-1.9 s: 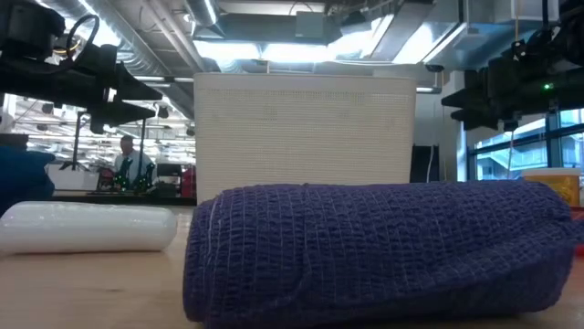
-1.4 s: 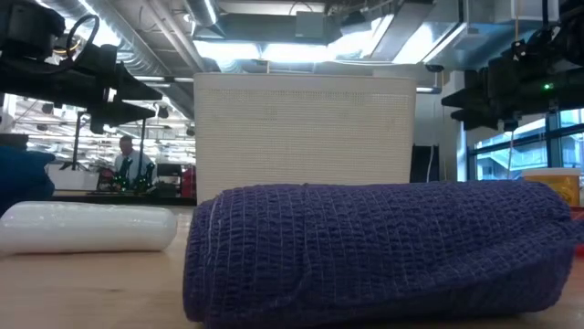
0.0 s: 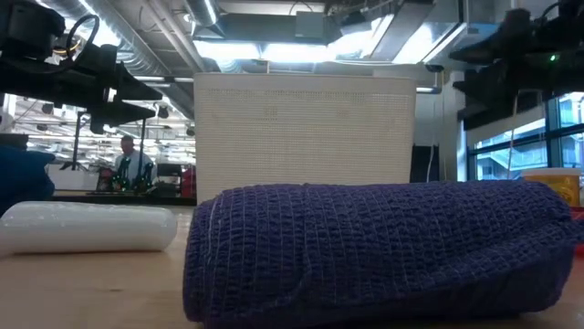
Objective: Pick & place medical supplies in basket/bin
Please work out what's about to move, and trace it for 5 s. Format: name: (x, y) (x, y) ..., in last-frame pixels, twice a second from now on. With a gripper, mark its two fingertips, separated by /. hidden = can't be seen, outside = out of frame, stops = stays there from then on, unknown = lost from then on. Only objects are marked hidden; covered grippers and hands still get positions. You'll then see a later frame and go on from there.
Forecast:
yellow jar with white lid: (551, 194) (551, 194) (551, 194) (551, 194) (551, 194) (551, 194) (551, 194) (551, 194) (552, 193) (527, 161) (438, 68)
robot's right gripper: (452, 51)/(456, 80) (457, 11)/(470, 33) (432, 20)/(438, 38) (492, 19)/(469, 45) (557, 84)/(516, 102) (577, 104)/(524, 120) outside/(533, 129) outside/(534, 177) (577, 189)/(534, 191) (558, 180)/(533, 183) (415, 36)/(411, 42)

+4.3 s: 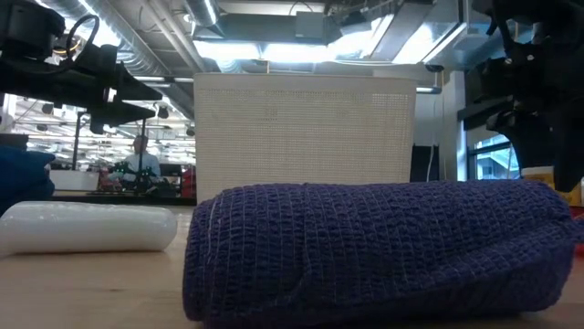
yellow jar with white lid: (552, 193) (489, 113) (361, 1) hidden hidden hidden hidden hidden hidden hidden hidden
robot's right gripper: (567, 190)/(537, 190) (486, 96)/(470, 104) outside (314, 73)/(320, 75) (302, 161)/(306, 162) (303, 185)/(307, 185) (305, 185)/(310, 186) (303, 179)/(310, 180) (311, 111)/(318, 117) (370, 5)/(368, 21) outside

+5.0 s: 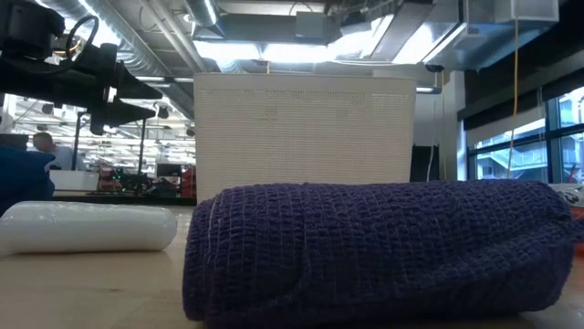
robot's left gripper: (157, 115)/(163, 99) (157, 115)/(163, 99) (161, 87)/(163, 67) (182, 16)/outside (248, 42)/(248, 24) (292, 64)/(305, 44) (248, 190)/(276, 193) (232, 220)/(255, 225) (244, 205)/(254, 205) outside (286, 71)/(290, 67)
robot's right gripper: outside outside outside/(419, 12) (439, 27)/(442, 52) outside/(483, 9) outside/(499, 13) outside/(500, 20) stops

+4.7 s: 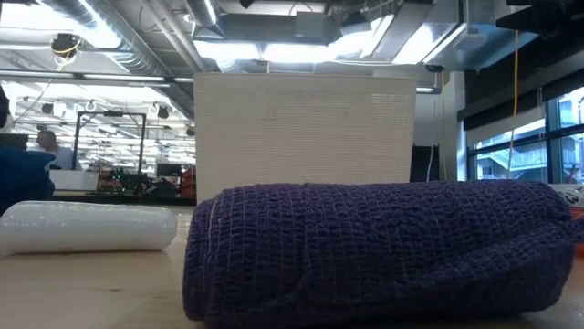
black bandage roll: hidden hidden hidden (304, 140) (305, 162) hidden hidden hidden hidden hidden hidden
robot's left gripper: outside (285, 106)/(288, 104) (294, 146)/(295, 144) (296, 152)/(295, 151) (293, 181)/(291, 181) (299, 171)/(298, 169) (320, 105)/(323, 102) outside outside outside outside
robot's right gripper: outside/(500, 20) outside/(500, 22) outside/(500, 26) outside/(500, 26) outside/(500, 26) outside/(500, 26) outside/(497, 13) (453, 30)/(454, 45) (463, 47)/(456, 69) (463, 111)/(453, 116) (460, 140)/(449, 140)

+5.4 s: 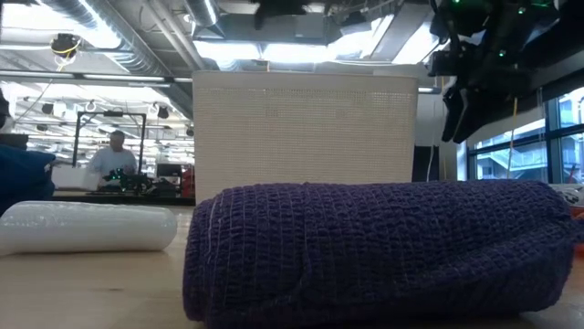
white perforated basket: (305, 142) (299, 142) (289, 142) (289, 142) (289, 142) (289, 142) (287, 142) (279, 142) (273, 141) stops
patterned white face mask: (558, 196) (558, 196) (558, 196) (558, 196) (558, 196) (556, 196) (536, 191) (480, 163) (441, 150) (464, 160) (507, 189)
small white gauze roll: hidden hidden hidden hidden hidden hidden (442, 182) (420, 126) (422, 89) (462, 104) (463, 109)
robot's left gripper: (306, 13)/(309, 6) (251, 25)/(254, 19) (247, 22)/(249, 15) (246, 25)/(248, 18) (246, 25)/(248, 18) (246, 25)/(248, 18) (246, 25)/(249, 18) (263, 16)/(265, 6) (286, 42)/(289, 31) (297, 33)/(300, 20) (297, 33)/(300, 20)
robot's right gripper: (456, 141)/(445, 140) (449, 161)/(430, 156) (428, 182)/(407, 172) (444, 197)/(420, 190) (454, 227)/(424, 218) (451, 223)/(434, 220) (442, 208)/(438, 208) (417, 132)/(414, 133) (415, 91)/(413, 93) (467, 105)/(462, 109) (476, 124)/(471, 127)

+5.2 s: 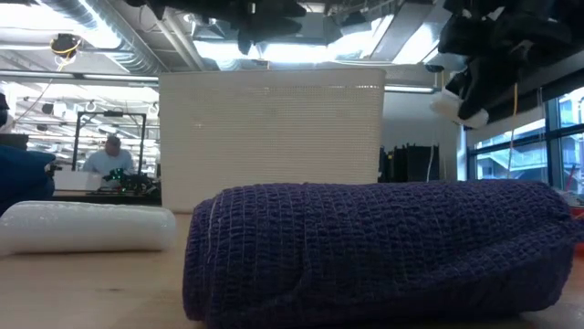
small white gauze roll: (459, 110) (401, 9) (387, 19) (373, 28) hidden hidden hidden hidden hidden hidden hidden
robot's left gripper: (302, 28)/(305, 15) (350, 15)/outside (367, 25)/(376, 10) (369, 19)/(372, 14) (366, 22)/(368, 18) (325, 82)/(328, 79) (294, 121)/(297, 118) (271, 138)/(274, 136) (271, 130)/(278, 126) (281, 71)/(285, 61) outside
robot's right gripper: (461, 115)/(457, 118) (397, 16)/(395, 21) (370, 28)/(368, 32) (367, 28)/(366, 32) (369, 28)/(366, 37) (390, 14)/(388, 30) (388, 21)/(387, 37) (380, 40)/(380, 54) (384, 45)/(384, 58) (394, 56)/(392, 67) (406, 65)/(400, 75)

